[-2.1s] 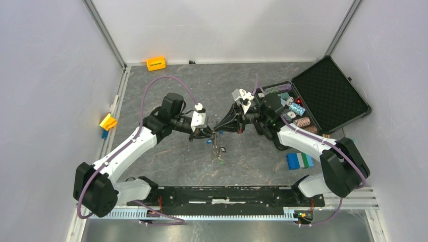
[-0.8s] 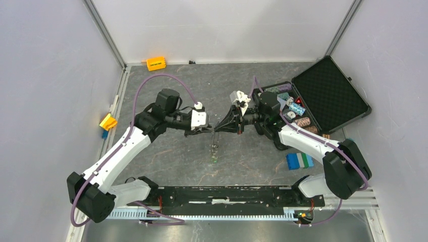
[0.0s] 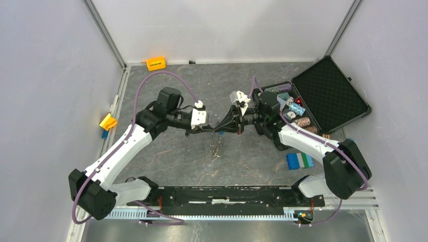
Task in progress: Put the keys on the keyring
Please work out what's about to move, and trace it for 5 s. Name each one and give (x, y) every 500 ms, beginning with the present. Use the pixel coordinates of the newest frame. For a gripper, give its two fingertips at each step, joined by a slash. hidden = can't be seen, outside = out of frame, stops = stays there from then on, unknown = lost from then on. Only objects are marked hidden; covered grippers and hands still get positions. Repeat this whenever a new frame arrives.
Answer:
robot's left gripper: (213, 130)/(213, 130) (213, 129)/(213, 132) (213, 130)/(212, 133) (213, 131)/(213, 131) (212, 130)/(212, 130) (211, 128)/(211, 128) (212, 129)/(212, 129) (212, 129)/(212, 129) (212, 129)/(212, 129) (210, 122)/(211, 132) (212, 126)/(212, 136)

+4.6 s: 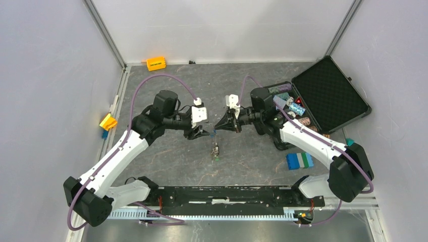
robot's left gripper: (209, 122)/(210, 133) (213, 128)/(213, 133) (216, 130)/(216, 130) (218, 128)/(218, 128) (221, 130)/(221, 130) (216, 126)/(216, 135) (214, 126)/(214, 132) (215, 128)/(215, 129) stops

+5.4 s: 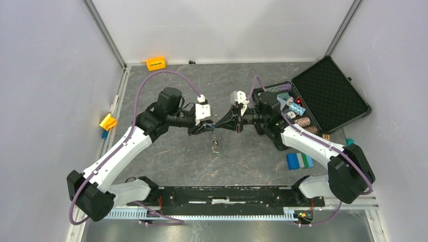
large metal keyring with tagged keys: (215, 138) (218, 136) (218, 137) (220, 137) (221, 136) (223, 136) (220, 139) (221, 136) (219, 139) stops
robot's left gripper: (214, 123)/(214, 129) (208, 117)/(210, 131) (213, 126)/(213, 135) (217, 130)/(217, 130) (219, 131)/(219, 131) (220, 130)/(220, 130) (220, 128)/(220, 133) (214, 122)/(214, 133) (216, 128)/(216, 132) stops

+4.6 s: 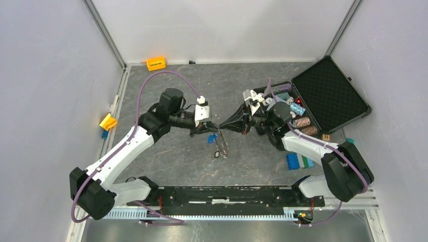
robot's left gripper: (218, 130)/(218, 130) (218, 129)/(218, 130) (218, 129)/(218, 129) (215, 129)/(215, 129) (214, 130)/(214, 130) (213, 134)/(213, 134) (214, 135)/(214, 135) (214, 134)/(214, 134) (214, 134)/(214, 134) (214, 132)/(214, 136) (208, 124)/(209, 137)
robot's right gripper: (219, 126)/(219, 126) (219, 126)/(219, 126) (219, 126)/(219, 126) (218, 126)/(218, 125) (219, 131)/(219, 126) (217, 134)/(216, 128) (215, 134)/(214, 130) (214, 133)/(214, 131) (214, 133)/(214, 133) (214, 132)/(214, 132) (216, 129)/(216, 129)

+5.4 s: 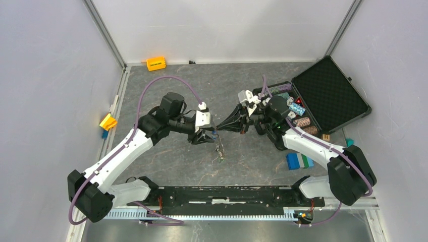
robot's left gripper: (215, 131)/(215, 141) (218, 135)/(218, 135) (221, 134)/(221, 134) (223, 132)/(223, 132) (224, 130)/(224, 132) (216, 124)/(217, 133) (219, 129)/(219, 134) (221, 131)/(221, 131) (218, 131)/(218, 131) stops

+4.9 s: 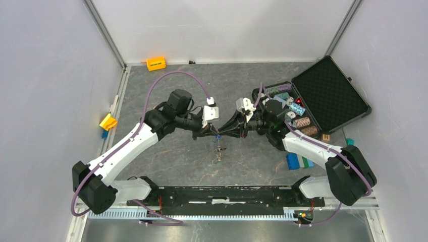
robot's left gripper: (218, 134)/(218, 134) (217, 134)/(217, 134) (217, 135)/(217, 135) (216, 133)/(216, 135) (213, 124)/(214, 135) (217, 130)/(218, 133) (220, 133)/(220, 133) (223, 135)/(223, 135) (220, 130)/(221, 138) (219, 127)/(219, 133) (221, 130)/(221, 132)
robot's right gripper: (218, 133)/(218, 130) (217, 133)/(217, 133) (217, 134)/(217, 134) (216, 133)/(216, 133) (218, 129)/(218, 129) (219, 124)/(219, 124) stops

